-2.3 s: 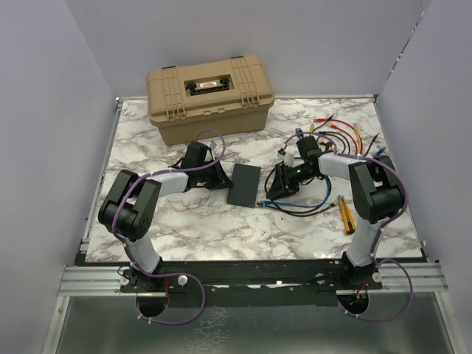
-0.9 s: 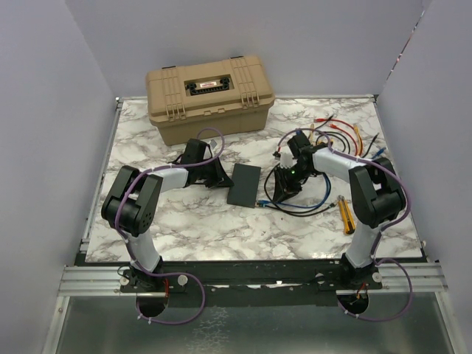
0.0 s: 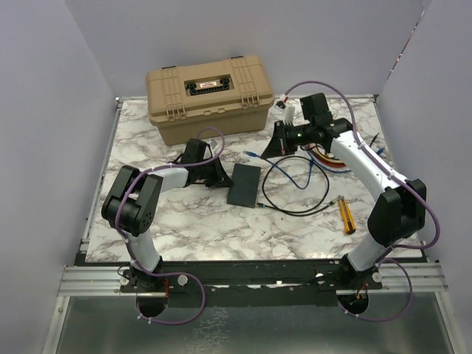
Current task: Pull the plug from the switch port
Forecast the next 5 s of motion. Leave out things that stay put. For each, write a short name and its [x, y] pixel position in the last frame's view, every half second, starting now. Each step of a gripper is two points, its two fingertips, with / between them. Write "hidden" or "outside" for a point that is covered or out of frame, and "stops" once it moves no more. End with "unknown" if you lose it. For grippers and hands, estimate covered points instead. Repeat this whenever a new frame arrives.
black network switch: [244, 185] [244, 185] [244, 185] [244, 185] [244, 185] [244, 185] [244, 185] [244, 185] [242, 184] [236, 181] [234, 180]
blue ethernet cable: [284, 169] [278, 144] [300, 122] [328, 124] [338, 135] [330, 145] stops
black ethernet cable: [296, 187] [296, 187] [296, 187] [296, 187] [296, 187] [296, 187] [296, 187] [296, 187] [295, 187] [290, 186] [287, 184]
robot's left gripper: [229, 187]/[231, 186] [229, 187]/[231, 186] [230, 187]/[231, 186] [230, 187]/[231, 186] [230, 187]/[231, 186] [230, 187]/[231, 186] [230, 186]/[231, 186] [230, 184]/[232, 183] [224, 186]/[235, 183] [220, 189]/[231, 187] [217, 191]/[226, 188]
robot's right gripper: [262, 157]/[262, 157] [260, 123]/[260, 123] [286, 88]/[286, 88] [322, 86]/[322, 86] [327, 104]/[327, 104] [322, 115]/[325, 116] [321, 116]/[334, 120] [301, 133]/[316, 137] [266, 176]/[277, 177] [246, 190]/[255, 191] [239, 184]/[249, 186]

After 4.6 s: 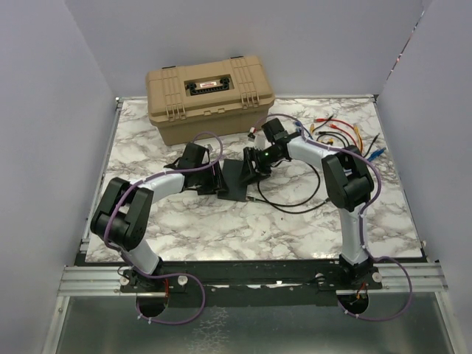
black network switch: [234, 180] [235, 179] [238, 179] [238, 179] [238, 179] [238, 179] [238, 179] [238, 179] [239, 179] [243, 182] [251, 185]
black ethernet cable: [289, 186] [288, 185] [290, 185] [291, 186] [291, 186] [291, 186] [291, 187] [291, 187] [291, 187] [294, 189] [303, 195]
robot's left gripper: [217, 191]/[228, 188] [220, 188]/[223, 188] [222, 185]/[222, 185] [222, 185]/[222, 185] [223, 184]/[223, 184] [223, 183]/[223, 183] [223, 183]/[223, 183] [222, 183]/[222, 183] [222, 183]/[222, 183] [224, 183]/[224, 183] [220, 184]/[221, 184]
robot's right gripper: [239, 182]/[248, 183] [243, 192]/[253, 195] [254, 196]/[261, 200] [253, 197]/[257, 202] [252, 197]/[255, 200] [252, 198]/[253, 199] [252, 199]/[253, 200] [254, 198]/[255, 199] [255, 199]/[257, 199] [258, 200]/[260, 200] [270, 210]/[270, 210]

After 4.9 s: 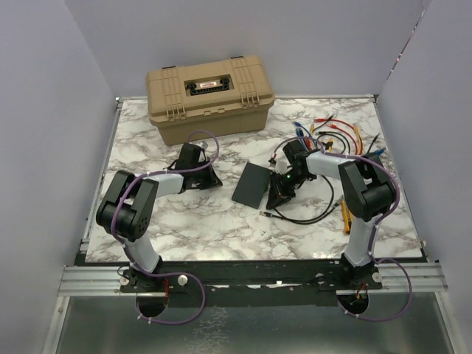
black ethernet cable: [302, 195] [304, 195] [305, 195] [306, 195] [307, 197] [309, 198] [304, 190] [301, 176] [311, 158] [338, 143] [335, 138]
robot's left gripper: [220, 185]/[220, 185] [227, 192]/[239, 191] [236, 190]/[240, 190] [237, 187]/[239, 186] stops
robot's right gripper: [268, 208]/[269, 208] [268, 205]/[268, 205] [271, 199]/[273, 199] [270, 214]/[283, 210] [278, 216]/[283, 214] [282, 208]/[282, 208] [278, 167]/[278, 167] [282, 124]/[282, 124] [307, 83]/[307, 83] [353, 72]/[354, 72] [339, 87]/[340, 87]

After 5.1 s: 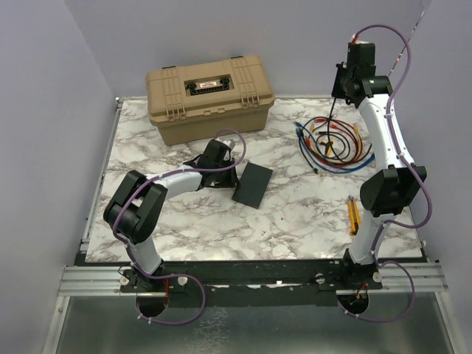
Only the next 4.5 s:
black ethernet cable: [333, 138] [324, 142] [319, 145] stops
robot's left gripper: [236, 185]/[238, 185] [228, 189]/[235, 188] [221, 181]/[240, 179] [201, 170]/[221, 162] [181, 160]/[203, 152] [166, 164]/[189, 157] [155, 167]/[179, 161] [150, 169]/[173, 165] [150, 165]/[174, 162] [150, 164]/[173, 161]
robot's right gripper: [338, 92]/[339, 92] [325, 112]/[344, 115] [317, 114]/[342, 121] [316, 122]/[340, 130] [317, 144]/[340, 152] [318, 146]/[340, 151] [328, 154]/[352, 160] [330, 164]/[355, 169] [330, 163]/[354, 167] [330, 159]/[354, 163]

